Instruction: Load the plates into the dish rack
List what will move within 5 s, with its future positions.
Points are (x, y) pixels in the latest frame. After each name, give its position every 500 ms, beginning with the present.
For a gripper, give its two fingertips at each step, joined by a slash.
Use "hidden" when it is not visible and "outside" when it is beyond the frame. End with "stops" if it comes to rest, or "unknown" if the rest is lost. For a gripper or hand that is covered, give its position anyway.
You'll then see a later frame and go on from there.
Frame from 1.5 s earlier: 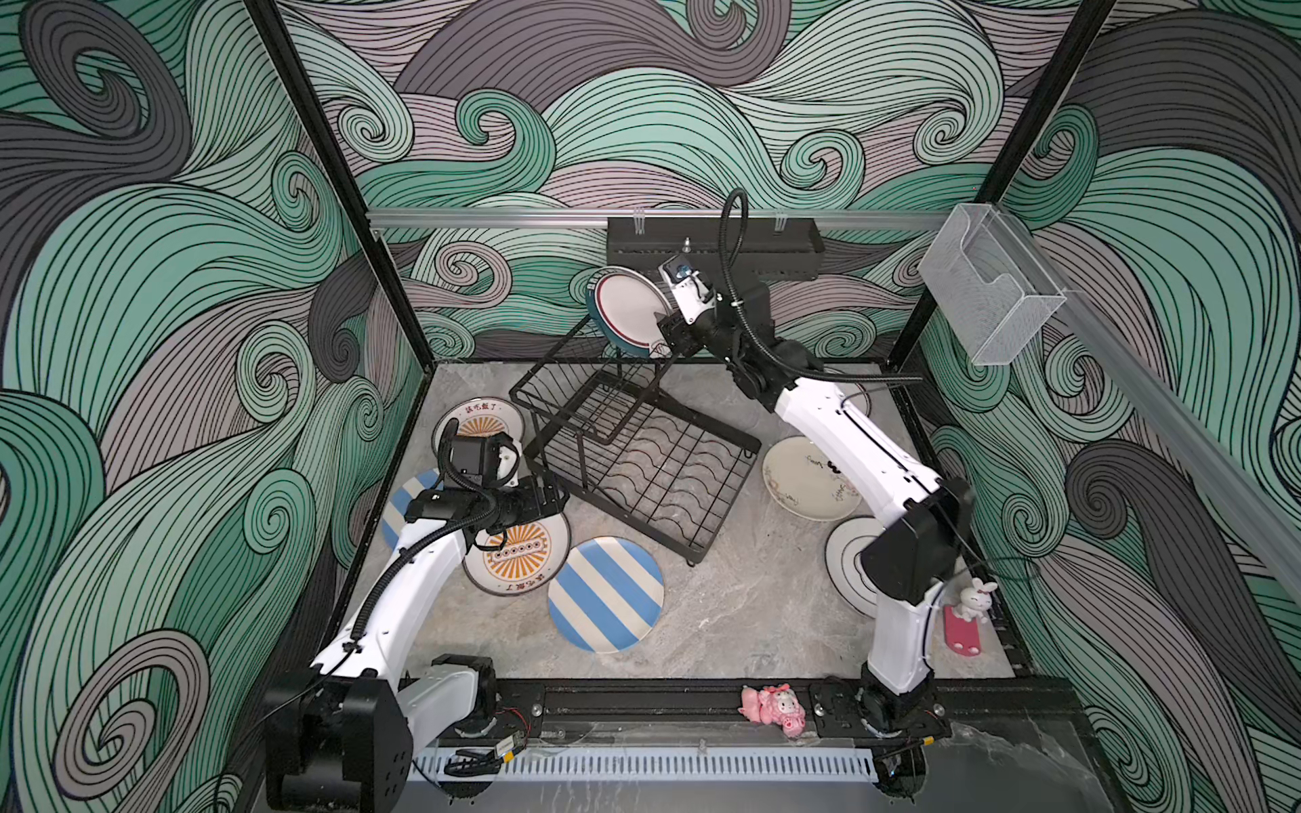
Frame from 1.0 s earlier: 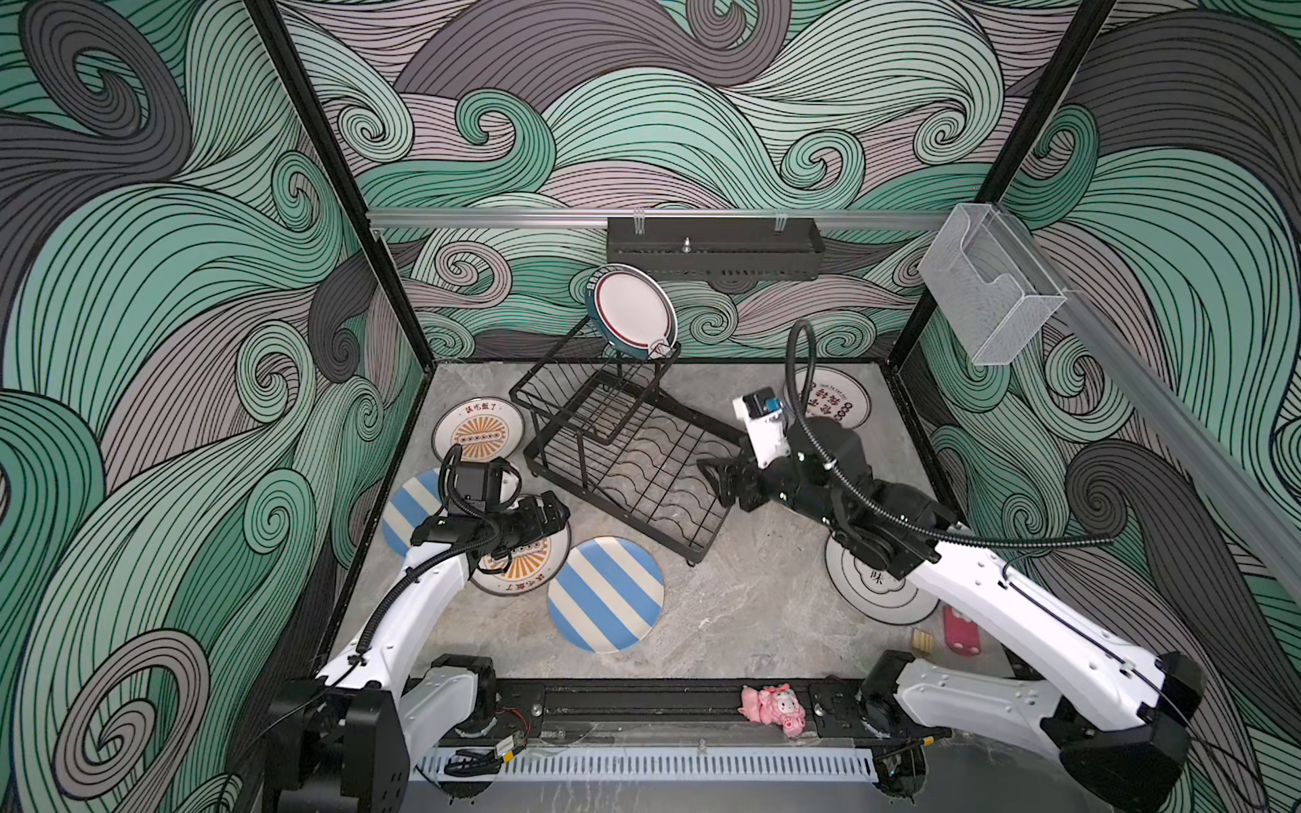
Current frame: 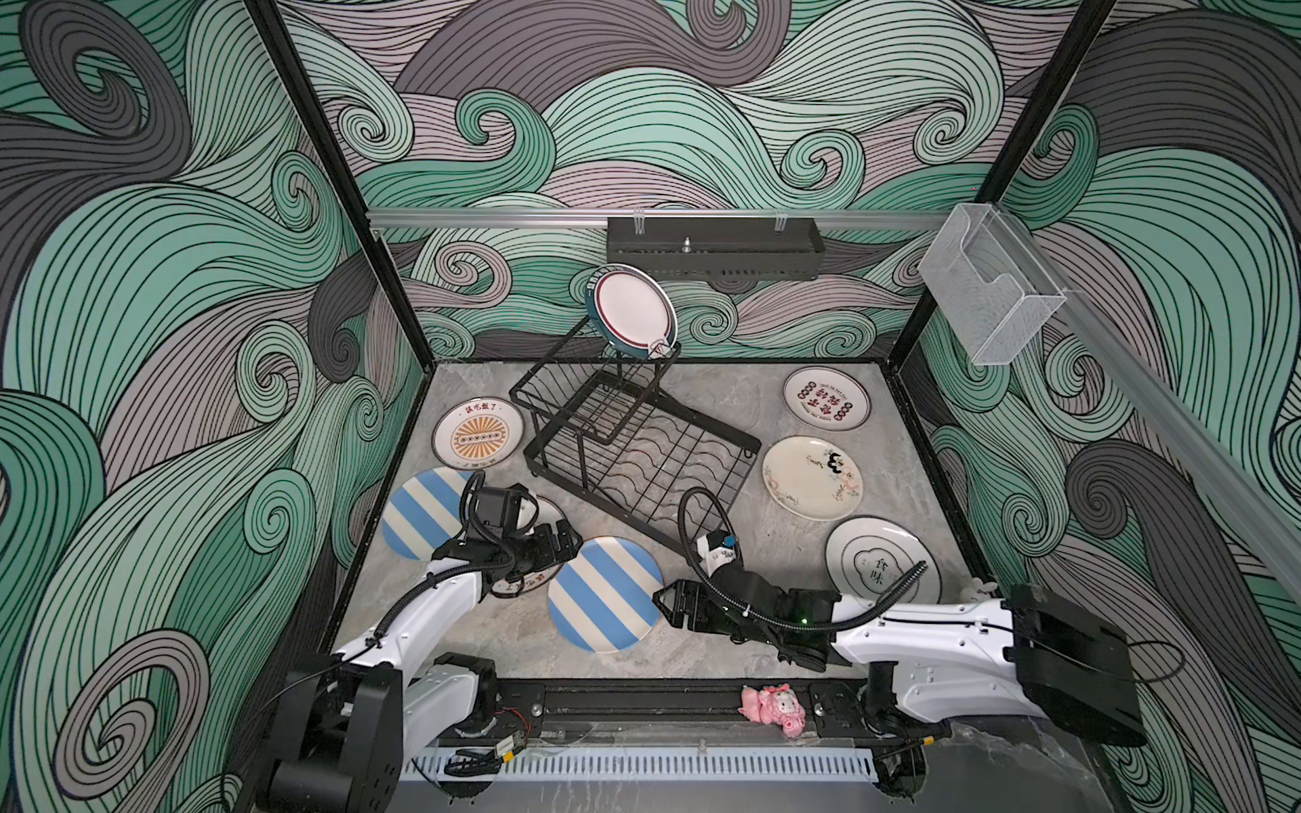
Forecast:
blue striped plate: (606, 593) (606, 593) (606, 593) (606, 593) (606, 592) (606, 592) (636, 565) (672, 526) (717, 382) (685, 285) (649, 291)
left gripper: (581, 547)/(571, 528) (585, 547)/(574, 528) (589, 547)/(577, 528) (591, 547)/(579, 529) (593, 548)/(581, 530) (595, 549)/(583, 530) (590, 535)/(580, 515) (585, 518)/(579, 496) (604, 489)/(598, 469) stops
right gripper: (653, 596)/(675, 626) (643, 597)/(663, 623) (633, 599)/(652, 620) (637, 600)/(653, 619) (642, 601)/(656, 617) (648, 602)/(658, 616) (682, 573)/(691, 587) (721, 533)/(729, 547) (764, 390)/(772, 402) (736, 295)/(742, 309) (694, 298)/(700, 312)

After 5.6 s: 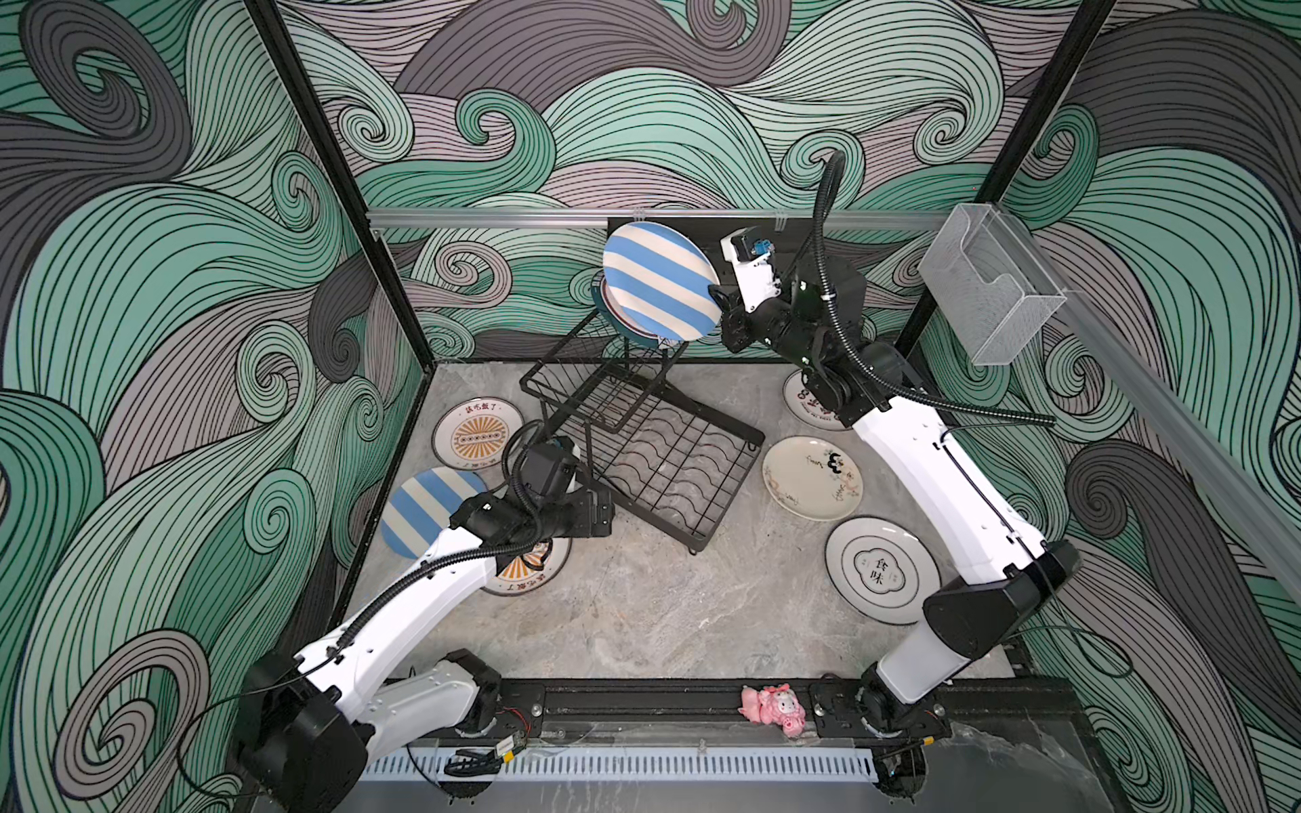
blue striped plate: (663, 283) (687, 283) (707, 280) (709, 280) (686, 285) (655, 287) (637, 294) (634, 296) (635, 300) stops
left gripper: (612, 528)/(612, 502) (687, 563)/(709, 535) (705, 577)/(732, 553) (701, 583)/(730, 561) (690, 593)/(717, 571) (667, 604)/(691, 579) (618, 565)/(631, 534) (598, 554)/(604, 522) (594, 552)/(597, 521) (589, 550)/(590, 520) (583, 549)/(583, 518)
right gripper: (709, 291)/(716, 305) (736, 293)/(742, 307) (756, 293)/(762, 307) (756, 293)/(762, 307) (733, 296)/(741, 310) (697, 299)/(703, 317) (662, 322)/(668, 337) stops

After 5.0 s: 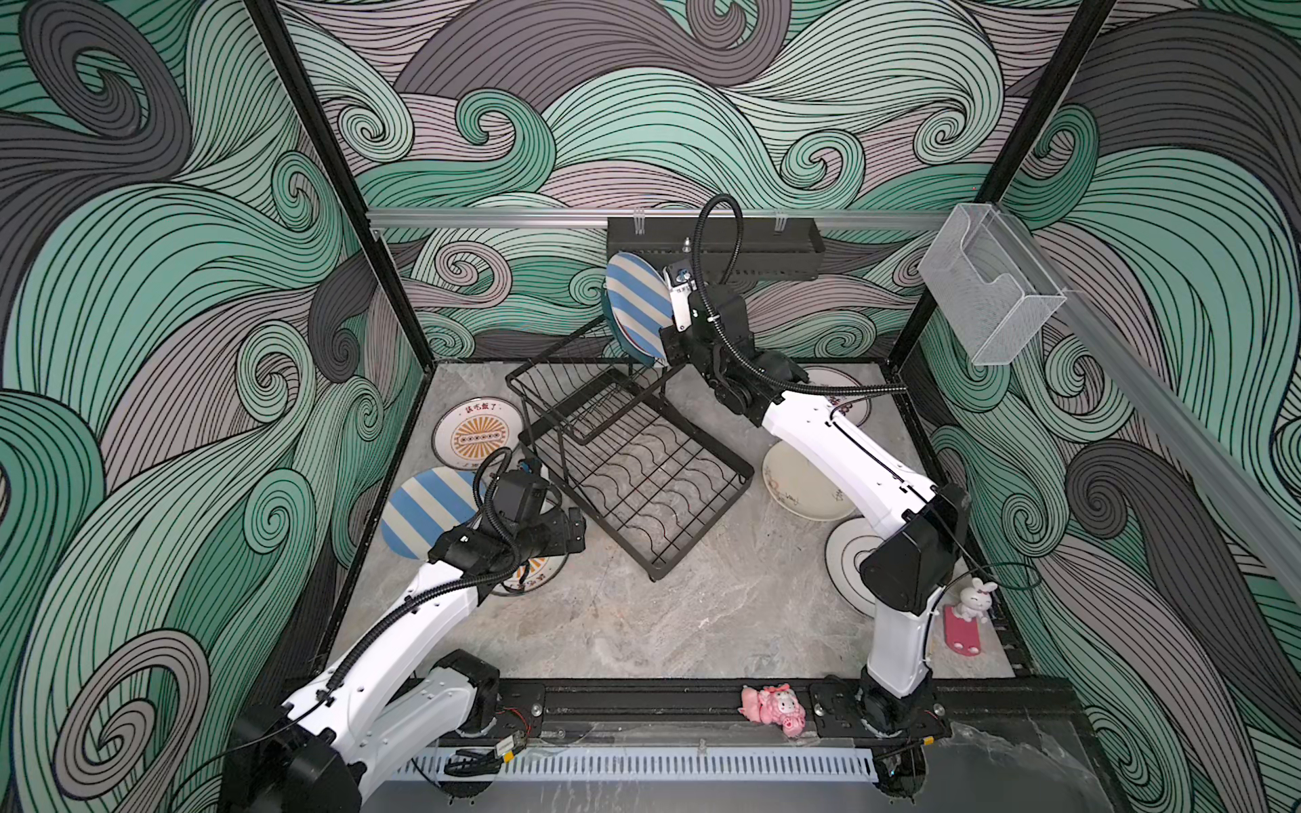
orange sunburst plate: (516, 549) (516, 549) (516, 549) (516, 549) (516, 549) (516, 549) (518, 549) (524, 552) (535, 571) stops
left gripper: (583, 549)/(583, 518) (581, 551)/(579, 519) (578, 552)/(574, 520) (579, 554)/(575, 522) (580, 556)/(576, 523) (585, 554)/(583, 523) (585, 569)/(580, 537) (586, 588)/(581, 556) (608, 602)/(608, 569) (571, 565)/(565, 533) (549, 555)/(537, 522)
right gripper: (659, 331)/(665, 346) (655, 333)/(662, 350) (651, 335)/(659, 355) (667, 387)/(681, 413) (689, 451)/(709, 485) (698, 517)/(725, 557) (692, 551)/(720, 594) (681, 571)/(711, 616) (661, 591)/(687, 634) (606, 602)/(626, 638) (569, 614)/(585, 642)

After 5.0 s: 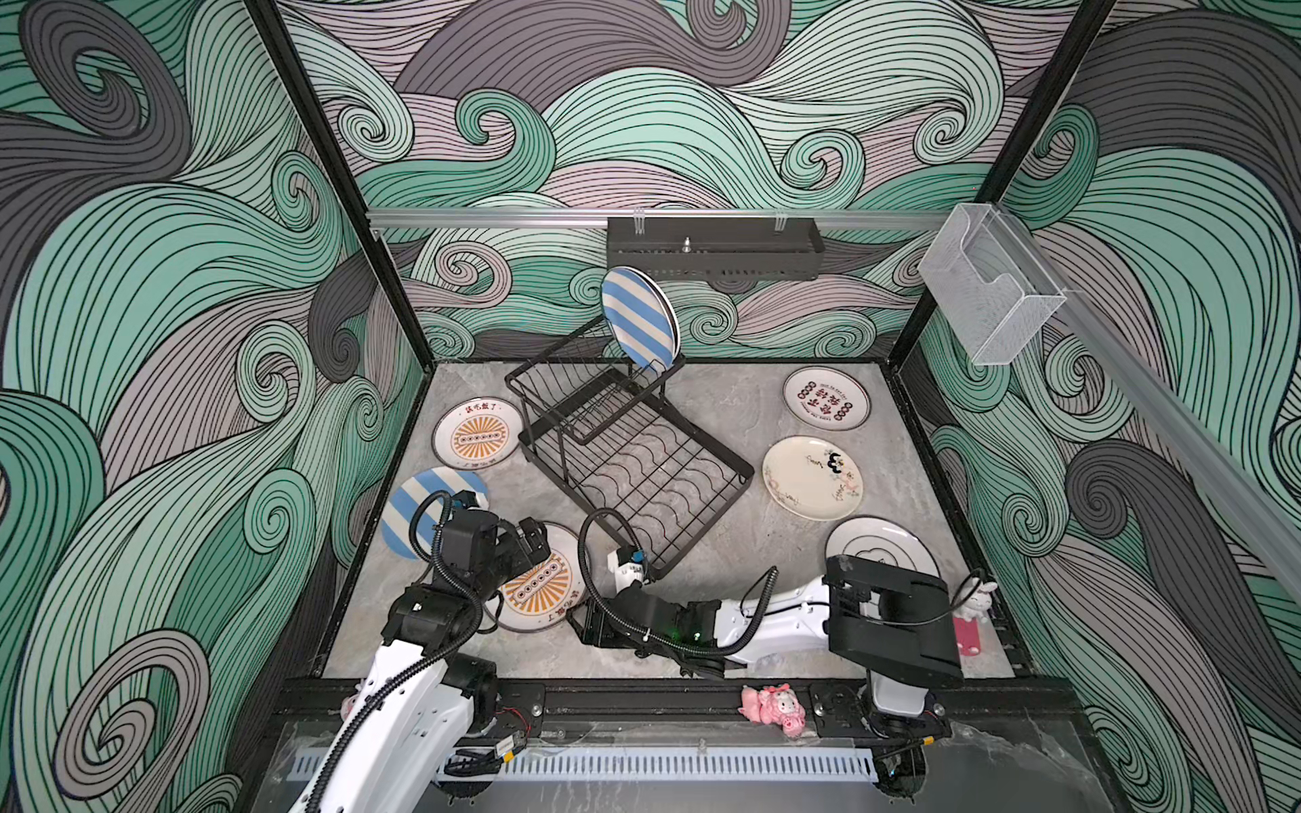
orange sunburst plate: (535, 577) (534, 577) (530, 578) (522, 589) (549, 579) (601, 549) (687, 466) (688, 366) (654, 323) (638, 312) (632, 315)
left gripper: (549, 555)/(537, 522) (551, 553)/(539, 520) (553, 551)/(541, 518) (555, 550)/(543, 518) (555, 545)/(545, 514) (563, 523)/(558, 489) (573, 512)/(574, 480) (577, 512)/(579, 480) (572, 511)/(573, 478) stops
right gripper: (569, 614)/(585, 642) (569, 589)/(583, 613) (565, 584)/(575, 606) (561, 591)/(571, 607) (589, 587)/(598, 604) (645, 557)/(652, 575) (733, 479)/(736, 496) (725, 400)/(728, 414) (680, 361)/(686, 377) (660, 351)/(668, 366) (649, 353)/(657, 368)

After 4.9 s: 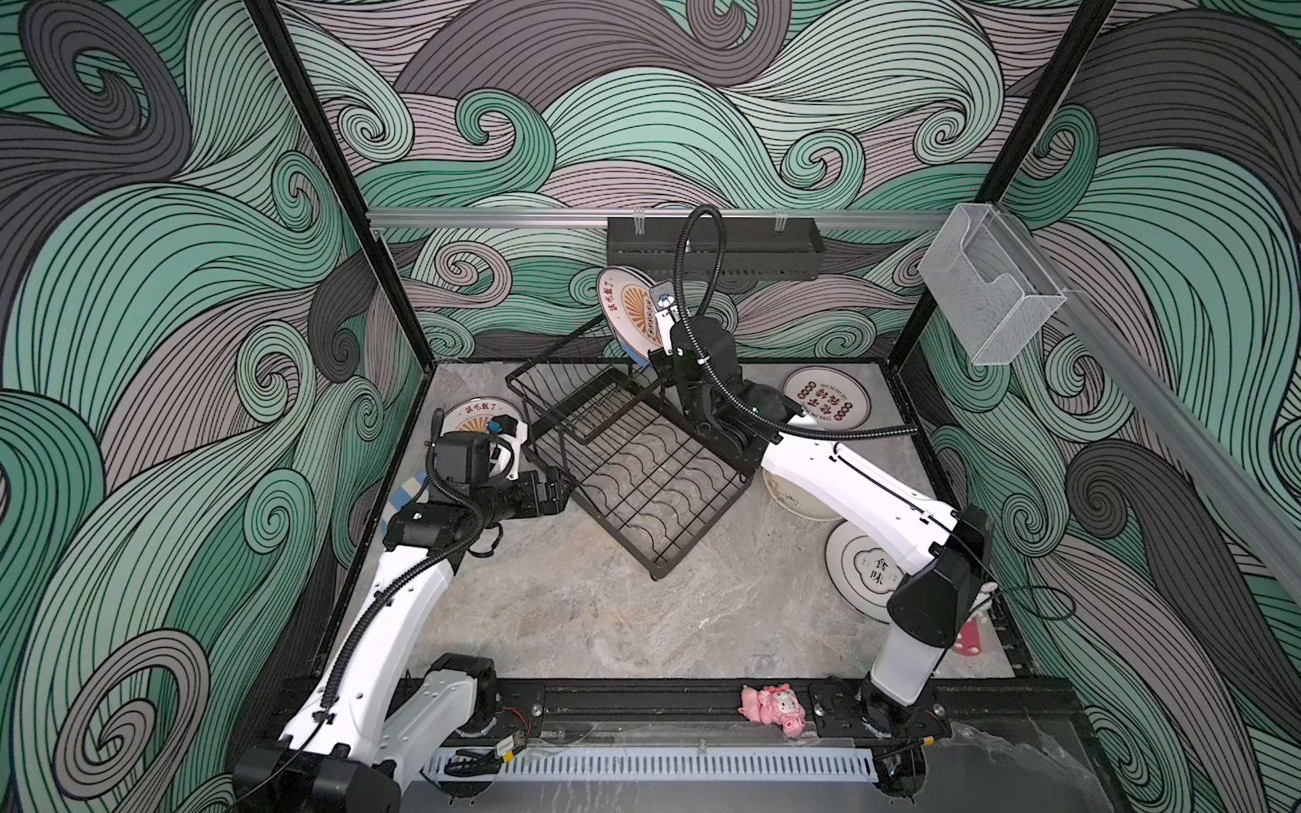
left gripper: (567, 508)/(569, 476) (565, 508)/(567, 476) (565, 508)/(567, 476) (563, 507)/(564, 475) (559, 506)/(559, 474) (555, 508)/(551, 474) (540, 494)/(536, 458) (535, 502)/(524, 469) (529, 502)/(517, 473) (517, 488)/(503, 464) (522, 492)/(508, 468)
right gripper: (650, 354)/(659, 368) (644, 352)/(653, 368) (632, 354)/(640, 370) (631, 350)/(639, 367) (633, 344)/(642, 362) (650, 327)/(663, 360) (727, 387)/(745, 442) (735, 522)/(767, 570) (725, 552)/(762, 596) (713, 554)/(749, 595) (709, 551)/(743, 593)

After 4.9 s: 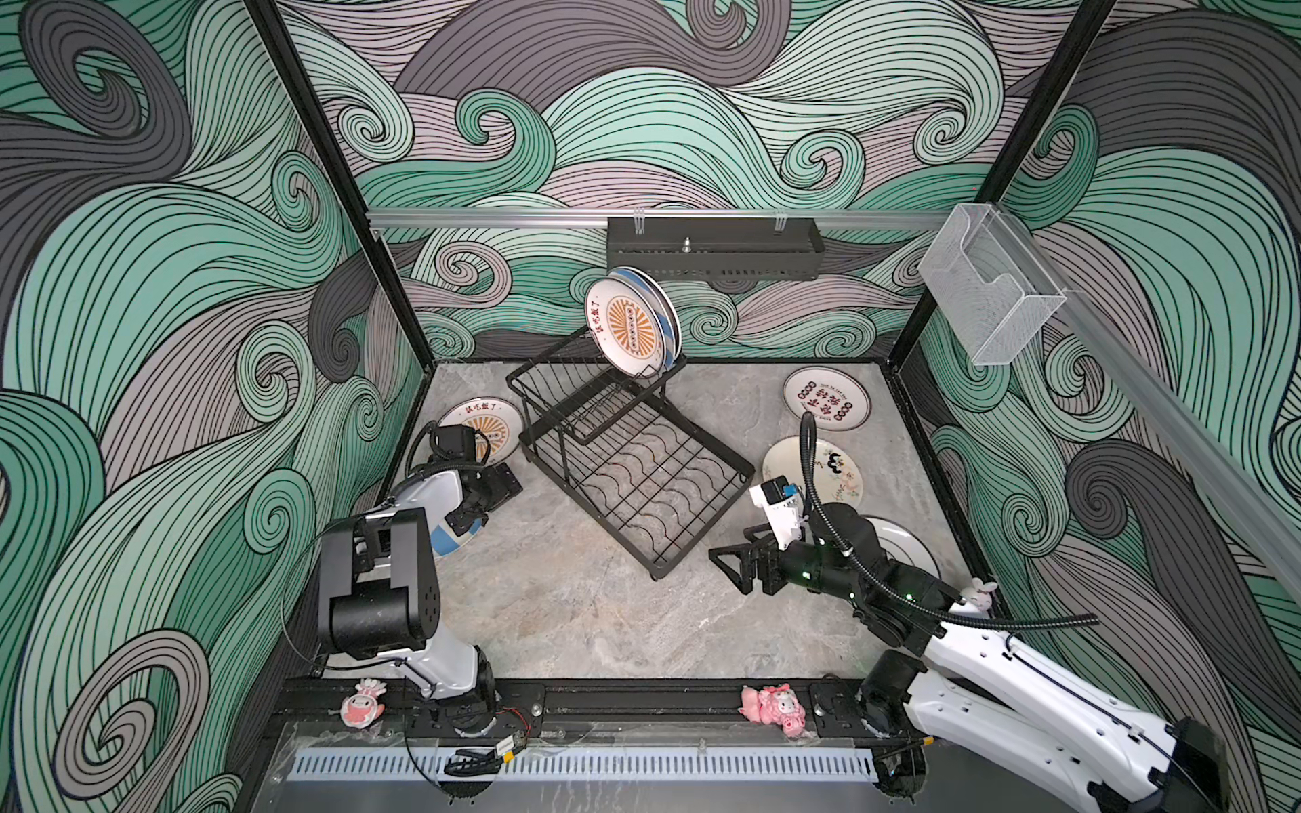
blue striped plate: (435, 512) (444, 519) (473, 531) (508, 549) (525, 559) stops
left gripper: (520, 490)/(506, 465) (531, 503)/(515, 477) (561, 523)/(543, 497) (597, 539)/(581, 512) (604, 518)/(591, 490) (528, 514)/(514, 488) (510, 516)/(492, 492) (518, 516)/(500, 492) stops
right gripper: (709, 551)/(744, 593) (705, 551)/(741, 591) (702, 548)/(738, 586) (686, 548)/(725, 582) (682, 552)/(719, 585) (604, 589)/(630, 618) (553, 571)/(573, 596) (555, 561)/(571, 583) (555, 559)/(571, 577) stops

